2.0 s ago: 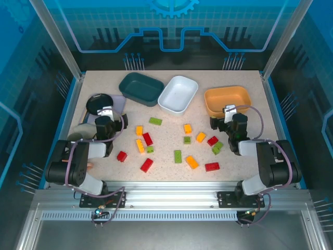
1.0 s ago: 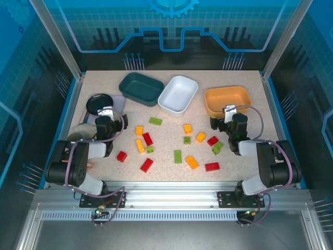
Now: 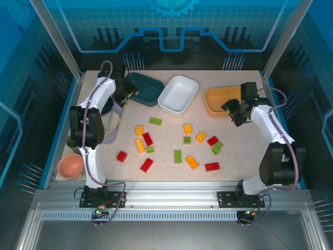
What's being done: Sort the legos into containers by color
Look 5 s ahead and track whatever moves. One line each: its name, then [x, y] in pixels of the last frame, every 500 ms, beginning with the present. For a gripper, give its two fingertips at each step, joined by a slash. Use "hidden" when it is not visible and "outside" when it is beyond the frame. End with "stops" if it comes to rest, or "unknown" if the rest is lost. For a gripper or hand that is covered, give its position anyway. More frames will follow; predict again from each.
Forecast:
dark teal container: [141, 89] [141, 89] [144, 89] [155, 95] stops
white container: [178, 95] [178, 95] [179, 96] [190, 102] stops
small green lego brick: [215, 150] [215, 150] [215, 150] [215, 150] [215, 150] [215, 150] [215, 150] [216, 149] [218, 148] [221, 131] [227, 107]
robot's left gripper: [126, 104]/[135, 95] [135, 101]/[142, 95] [148, 106]/[153, 102] [155, 116]/[158, 113] [152, 115]/[155, 113] [153, 114]/[155, 111] [149, 112]/[161, 100] [156, 133]/[170, 126] [160, 131]/[173, 124] [164, 121]/[177, 114] [172, 111]/[185, 104]
robot's right gripper: [224, 110]/[232, 120] [221, 111]/[227, 120] [224, 111]/[227, 116] [226, 117]/[228, 120] [226, 118]/[228, 123] [227, 117]/[233, 125] [213, 141]/[224, 148] [210, 149]/[221, 154] [213, 150]/[219, 152] [221, 122]/[226, 125] [223, 109]/[230, 112]

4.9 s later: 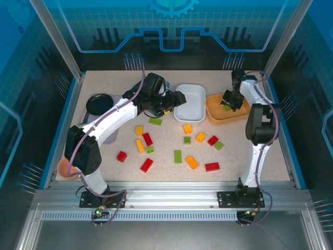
small yellow lego brick: [139, 130] [139, 130] hidden [139, 130] [139, 131] [137, 129] [147, 111] [154, 100] hidden [155, 101] [155, 101]
long red lego brick: [212, 167] [212, 167] [212, 167] [212, 167] [212, 167] [212, 167] [212, 167] [212, 167] [212, 167] [212, 167] [212, 159]
robot's left gripper: [172, 110]/[185, 103] [168, 116]/[181, 109] [145, 134]/[158, 128] [131, 132]/[143, 127] [135, 130]/[143, 128] [135, 129]/[140, 127] [146, 86]/[151, 84] [149, 100]/[158, 94] [158, 101]/[170, 95] [161, 142]/[173, 140] [162, 139]/[174, 137]
robot's right gripper: [224, 106]/[229, 109] [225, 98]/[235, 104] [201, 119]/[212, 120] [182, 137]/[192, 137] [178, 133]/[188, 133] [180, 129]/[190, 129] [198, 110]/[207, 115] [200, 113]/[209, 118] [213, 147]/[224, 154] [210, 162]/[217, 173] [210, 163]/[213, 169]

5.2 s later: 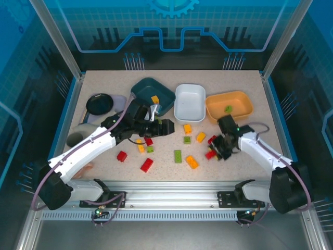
dark teal container: [153, 97] [153, 97] [153, 97] [153, 97] [153, 97] [153, 97] [152, 98] [147, 102] [145, 105] stops
small yellow lego brick: [155, 101] [155, 101] [155, 101] [155, 101] [155, 101] [155, 101] [154, 102] [150, 106] [147, 109] [147, 109] hidden
long red lego brick: [212, 154] [191, 106] [191, 110] hidden hidden hidden [191, 110] stops
long narrow yellow lego brick: [140, 146] [140, 146] [140, 146] [140, 139] [140, 132] [143, 114] [145, 97] [141, 104] [138, 108] stops
robot's left gripper: [161, 132]/[174, 129] [148, 114]/[161, 107] [136, 139]/[146, 133] [137, 149]/[145, 144] [138, 149]/[142, 147] [143, 109]/[147, 107] [143, 98]/[147, 96] [139, 105]/[147, 100] [137, 104]/[146, 98] [166, 117]/[179, 112] [167, 136]/[179, 132]
robot's right gripper: [211, 151]/[214, 156] [189, 103]/[194, 105] [184, 105]/[195, 108] [178, 119]/[189, 119] [179, 123]/[188, 123] [181, 106]/[191, 108] [188, 100]/[198, 103] [191, 102]/[201, 105] [194, 105]/[205, 108] [217, 138]/[228, 144] [226, 143]/[234, 152]

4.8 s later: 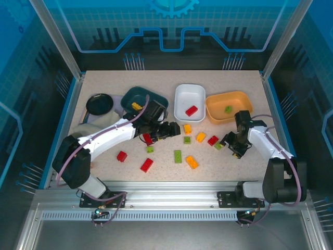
small green lego brick: [219, 145] [219, 145] [215, 149] [219, 142] [219, 120] hidden hidden hidden hidden hidden hidden
small red lego brick: [122, 156] [122, 156] [122, 156] [122, 156] [122, 156] [122, 156] [122, 156] [122, 156] [125, 149] [148, 122] [181, 99]
robot's left gripper: [166, 137]/[178, 134] [168, 134]/[180, 131] [167, 134]/[180, 131] [166, 136]/[178, 133] [178, 109]/[190, 104] [160, 113]/[172, 106] [131, 134]/[144, 126] [115, 160]/[128, 146] [120, 161]/[126, 153] [145, 122]/[150, 116] [180, 100]/[186, 97]
robot's right gripper: [223, 146]/[233, 154] [222, 142]/[229, 150] [213, 146]/[221, 155] [215, 150]/[218, 154] [220, 105]/[224, 108] [214, 108]/[222, 114] [195, 100]/[207, 102] [171, 133]/[181, 129] [165, 134]/[173, 131] [188, 108]/[198, 110] [202, 105]/[212, 110]

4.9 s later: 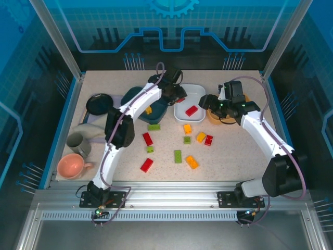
small green lego brick: [187, 140] [187, 140] [187, 140] [187, 140] [194, 132] [211, 113] [222, 103] stops
long yellow lego brick: [192, 162] [192, 162] [192, 162] [192, 162] [192, 162] [192, 162] [192, 162] [192, 162] [192, 162] [192, 162] [188, 155]
robot's left gripper: [177, 102]/[183, 98] [183, 105]/[193, 99] [169, 93]/[181, 85] [134, 141]/[147, 133] [136, 142]/[148, 133] [144, 131]/[156, 122] [157, 119]/[169, 111] [147, 134]/[160, 126] [174, 148]/[188, 145] [150, 148]/[163, 140] [143, 146]/[156, 137]
robot's right gripper: [201, 103]/[210, 109] [209, 116]/[220, 122] [205, 135]/[216, 137] [183, 142]/[195, 140] [184, 140]/[189, 140] [206, 116]/[211, 117] [219, 100]/[225, 103] [208, 102]/[220, 105] [202, 146]/[214, 146] [190, 165]/[202, 161] [189, 164]/[195, 162]

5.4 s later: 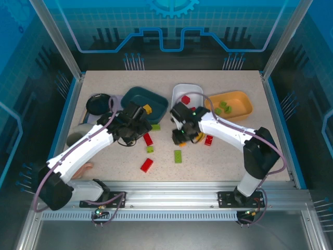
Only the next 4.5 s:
long yellow lego brick: [181, 140] [164, 115] [158, 107] [158, 106] [158, 106] [158, 106] [158, 106] [158, 106] hidden [158, 106]
small green lego brick: [150, 149] [150, 149] [150, 149] [150, 149] [150, 149] hidden hidden hidden [234, 100] [235, 101]
robot's left gripper: [134, 138]/[147, 129] [126, 133]/[139, 123] [125, 138]/[138, 129] [133, 147]/[145, 139] [127, 152]/[140, 144] [111, 160]/[124, 150] [112, 160]/[124, 151] [138, 143]/[149, 135] [176, 111]/[187, 104] [174, 117]/[185, 111]
robot's right gripper: [178, 142]/[183, 140] [153, 104]/[158, 103] [149, 102]/[158, 102] [167, 99]/[177, 98] [170, 156]/[180, 150] [145, 153]/[156, 147] [148, 151]/[155, 148] [167, 127]/[173, 126] [223, 101]/[228, 103] [229, 99]/[238, 102]

